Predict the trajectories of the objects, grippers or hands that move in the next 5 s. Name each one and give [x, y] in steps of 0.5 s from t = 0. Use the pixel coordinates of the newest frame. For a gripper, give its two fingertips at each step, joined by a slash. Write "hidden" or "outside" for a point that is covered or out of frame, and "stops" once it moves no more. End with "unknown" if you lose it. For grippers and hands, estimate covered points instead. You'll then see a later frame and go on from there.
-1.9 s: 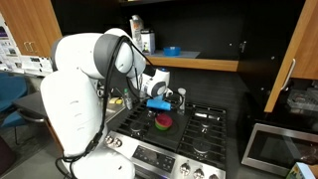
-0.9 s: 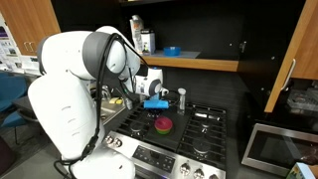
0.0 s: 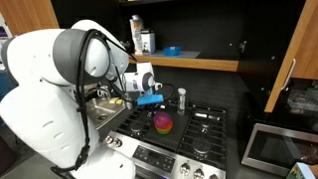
translucent purple bowl: [162, 120] [163, 112] [161, 105] [160, 96] [159, 88] [158, 77] [156, 65] [154, 53] [153, 41] [158, 33] [164, 31]
gripper: [154, 116]/[153, 116] [155, 109]/[154, 110] [152, 102]/[151, 102] [151, 86]/[150, 86] [149, 82]/[149, 83] [149, 83]/[149, 83] [149, 70]/[149, 70] [144, 54]/[143, 54] [144, 42]/[143, 43] [149, 35]/[149, 35] [157, 31]/[157, 32]

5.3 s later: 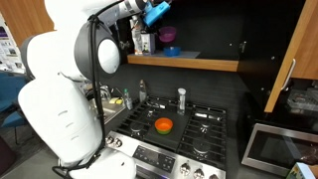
translucent purple bowl: [167, 34] [169, 37] [170, 38] [170, 40] [170, 41] [171, 41] [172, 42] [173, 44] [172, 50] stops
gripper: [159, 35]/[159, 35] [161, 37]/[161, 38] [162, 38]/[161, 39] [162, 40]/[162, 40] [162, 41]/[162, 41] [163, 41]/[162, 41] [163, 42]/[163, 42] [165, 43]/[165, 43] [167, 40]/[163, 43] [168, 34]/[158, 41] [164, 33]/[152, 42]

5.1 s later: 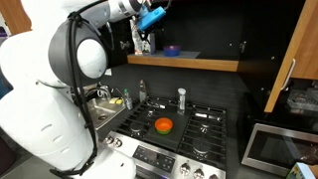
gripper: [163, 35]/[151, 43] [158, 53]/[146, 61] [159, 71]/[146, 78] [160, 83]/[147, 89] [160, 88]/[147, 94] [160, 91]/[147, 97] [159, 101]/[146, 106] [159, 109]/[146, 112] [160, 114]/[147, 114] [161, 116]/[149, 116] [162, 118]/[150, 117]

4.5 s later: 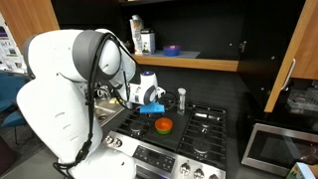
gripper: [161, 116]/[149, 116] [162, 118]/[150, 118] [163, 120]/[151, 119] [160, 122]/[154, 121] [158, 122]/[157, 122] [159, 121]/[155, 121] [158, 120]/[157, 120] stops

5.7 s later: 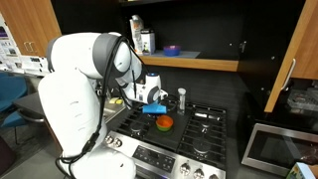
translucent orange bowl: [164, 122] [165, 118] [165, 117] [167, 115] [164, 103] [163, 91] [161, 79] [160, 69] [158, 63] [159, 53] [161, 42]
gripper: [157, 119]/[156, 119] [156, 114]/[156, 114] [157, 115]/[156, 115] [158, 113]/[158, 113] [155, 103]/[155, 103] [150, 88]/[150, 89] [150, 68]/[150, 69] [150, 69]/[150, 69] [147, 65]/[147, 65] [149, 52]/[149, 52] [152, 42]/[152, 42]

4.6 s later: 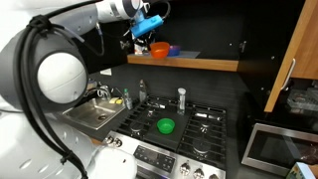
translucent orange bowl: [160, 50] [161, 40] [163, 34] [168, 38] [172, 41] [172, 40] [171, 40] [171, 40] [172, 48] stops
gripper: [150, 50]/[150, 50] [152, 39]/[152, 40] [154, 34]/[153, 35] [160, 38]/[160, 38] [163, 41]/[163, 41] [163, 39]/[163, 40] [162, 38]/[162, 38] [163, 40]/[163, 40] [167, 39]/[163, 40] [168, 33]/[158, 38] [159, 29]/[147, 36]

